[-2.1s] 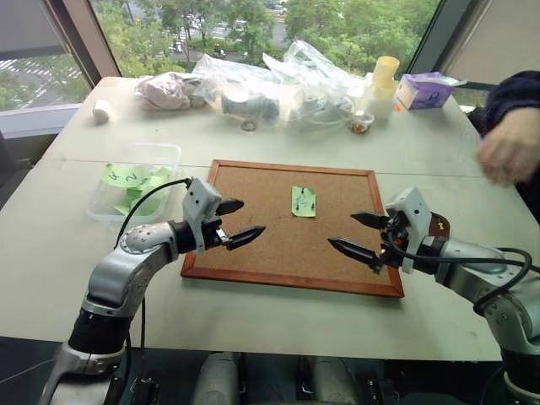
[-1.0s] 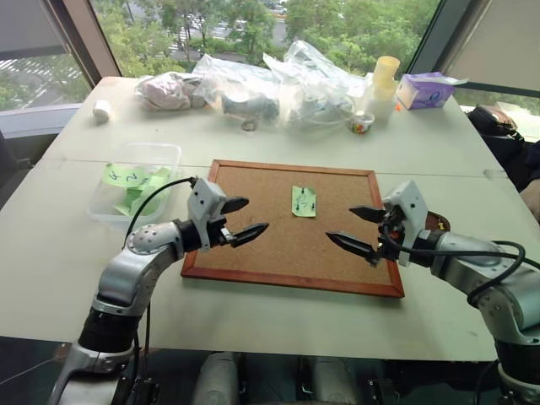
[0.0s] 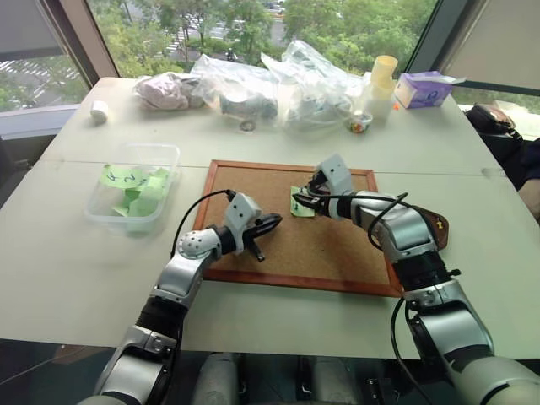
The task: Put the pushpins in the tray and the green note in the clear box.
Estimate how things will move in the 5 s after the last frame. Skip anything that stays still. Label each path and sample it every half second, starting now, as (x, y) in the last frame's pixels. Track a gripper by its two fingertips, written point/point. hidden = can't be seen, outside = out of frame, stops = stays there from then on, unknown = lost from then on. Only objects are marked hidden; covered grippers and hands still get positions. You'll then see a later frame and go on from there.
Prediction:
dark pushpin: (302, 191) (298, 191) (297, 192) (362, 188) (413, 208) hidden hidden hidden (421, 222) hidden hidden
dark pushpin: hidden hidden hidden (308, 208) (308, 208) (308, 208) (308, 208) (307, 208) (306, 208) (349, 211) (420, 219)
right gripper: (305, 186)/(292, 196) (304, 183)/(291, 194) (298, 189)/(294, 192) (364, 185)/(360, 187) (414, 205)/(410, 207) (411, 213)/(402, 215) (389, 206)/(376, 209) (351, 205)/(342, 207) (313, 204)/(309, 206) (349, 208)/(346, 210) (421, 215)/(418, 218)

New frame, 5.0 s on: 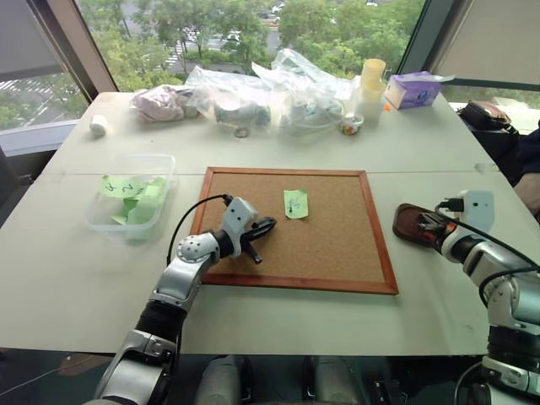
green paper note: (296, 204) (296, 204) (295, 204) (292, 203) (290, 202) (290, 202) (290, 202) (291, 202) (293, 199) (297, 191) (295, 195)
green paper note with scribbles: (144, 208) (144, 208) (144, 208) (141, 209) (140, 209) (140, 209) (140, 209) (140, 209) (141, 208) (139, 202) (151, 195)
left gripper: (273, 219)/(277, 222) (274, 219)/(277, 222) (273, 219)/(276, 222) (271, 218)/(274, 222) (270, 218)/(273, 221) (270, 218)/(273, 221) (270, 218)/(273, 221) (270, 218)/(273, 222) (265, 220)/(268, 223) (253, 209)/(257, 212) (279, 177)/(286, 179)
right gripper: (421, 215)/(418, 218) (426, 211)/(403, 217) (418, 206)/(393, 211) (352, 197)/(325, 208) (298, 198)/(278, 214) (297, 192)/(279, 206) (295, 189)/(280, 201) (293, 203)/(281, 213) (291, 205)/(287, 208) (295, 195)/(291, 199) (293, 199)/(289, 203)

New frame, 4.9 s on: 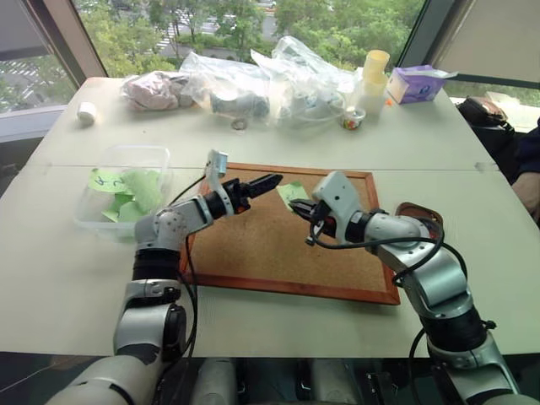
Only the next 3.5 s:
green paper note: (294, 196) (295, 193) (285, 198) (289, 191) (275, 177) (154, 129) (139, 177) (135, 180)
dark pushpin: (292, 204) (292, 202) (367, 187) (425, 225) hidden hidden (342, 217) (342, 217)
green paper note with scribbles: (143, 189) (180, 217) (183, 217) hidden hidden (184, 217) stops
left gripper: (275, 175)/(283, 176) (294, 186)/(298, 189) (280, 186)/(283, 189) (284, 179)/(288, 181) (271, 165)/(274, 168) (140, 121)/(144, 121) (116, 158)/(154, 149) (218, 161)/(242, 171)
right gripper: (293, 200)/(289, 203) (293, 197)/(289, 201) (369, 182)/(364, 186) (425, 222)/(422, 224) (433, 209)/(405, 213) (381, 183)/(352, 200) (370, 183)/(343, 201) (378, 192)/(349, 208)

